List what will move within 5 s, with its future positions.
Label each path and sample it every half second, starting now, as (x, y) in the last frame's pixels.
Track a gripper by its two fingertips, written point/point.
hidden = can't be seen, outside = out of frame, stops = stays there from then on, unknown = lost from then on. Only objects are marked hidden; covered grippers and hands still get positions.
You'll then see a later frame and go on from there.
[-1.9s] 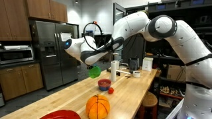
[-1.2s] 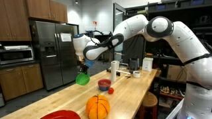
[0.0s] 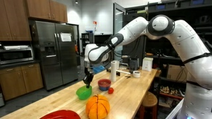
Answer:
green plastic bowl: (84, 93) (86, 92) (88, 91) stops
gripper: (88, 88)/(88, 88) (91, 86)/(91, 87) (93, 85)/(91, 86) (94, 81)/(90, 84) (99, 76)/(93, 80) (98, 77)/(93, 80) (99, 77)/(93, 80) (102, 77)/(96, 80) (107, 76)/(101, 79) (114, 77)/(108, 81) (117, 79)/(109, 82)

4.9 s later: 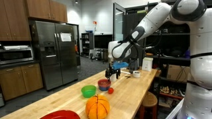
gripper: (117, 79)/(109, 81) (119, 80)/(111, 82) (116, 81)/(112, 82) (116, 81)/(111, 82) (114, 82)/(113, 82) (112, 81)/(111, 82) (110, 80)/(110, 80) (110, 80)/(109, 80) (110, 78)/(110, 79) (111, 82)/(110, 82) (111, 82)/(109, 83)

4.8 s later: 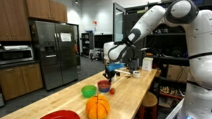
pink plastic bowl: (104, 85) (104, 85) (104, 85) (103, 86) (103, 85) (103, 84) (102, 83) (101, 81) (99, 79) (98, 78) (96, 78)
small brown food pieces: (104, 86) (104, 86) (104, 86) (103, 86) hidden (103, 85) (103, 84) (102, 82) (100, 80) (98, 80) (96, 80)
gripper: (110, 82)/(110, 82) (112, 81)/(107, 83) (112, 81)/(106, 83) (109, 82)/(108, 83) (108, 81)/(108, 81) (108, 80)/(108, 80) (108, 78)/(108, 78) (107, 77)/(107, 77) (105, 74)/(105, 75) (104, 74)/(103, 74) (102, 74)/(101, 74)

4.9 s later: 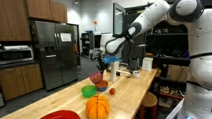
pink plastic bowl: (96, 78) (94, 79) (91, 79) (89, 79) (86, 78) (85, 79) (85, 79) (84, 80) (85, 80) (85, 78) (85, 77)
small brown food pieces: (96, 79) (94, 80) (92, 80) (89, 80) (86, 80) (85, 80) (85, 81) (84, 82) (85, 82) (85, 81) (85, 80)
gripper: (102, 74)/(102, 74) (100, 74)/(99, 74) (97, 74)/(96, 74) (94, 73)/(94, 73) (91, 73)/(91, 73) (88, 73)/(88, 73) (88, 73)/(88, 73) (89, 74)/(89, 74) (88, 73)/(88, 74) (88, 72)/(88, 72) (88, 70)/(88, 71)

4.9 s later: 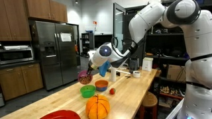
small brown food pieces: (85, 80) (86, 81) (86, 81) (87, 81) (87, 81) (88, 82) (88, 85) (88, 87) (88, 88) (88, 90) (88, 90)

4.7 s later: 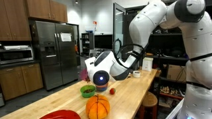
pink plastic bowl: (87, 75) (87, 74) (87, 74) (87, 73) (87, 73) (86, 74) (88, 73) (91, 73) (95, 76) (98, 77) (101, 76)
gripper: (91, 68)/(91, 68) (91, 67)/(90, 68) (91, 67)/(91, 67) (91, 66)/(91, 67) (91, 67)/(91, 67) (90, 68)/(90, 68) (94, 65)/(94, 65) (96, 67)/(96, 67) (101, 72)/(100, 72) (103, 73)/(103, 73) (106, 73)/(106, 73)

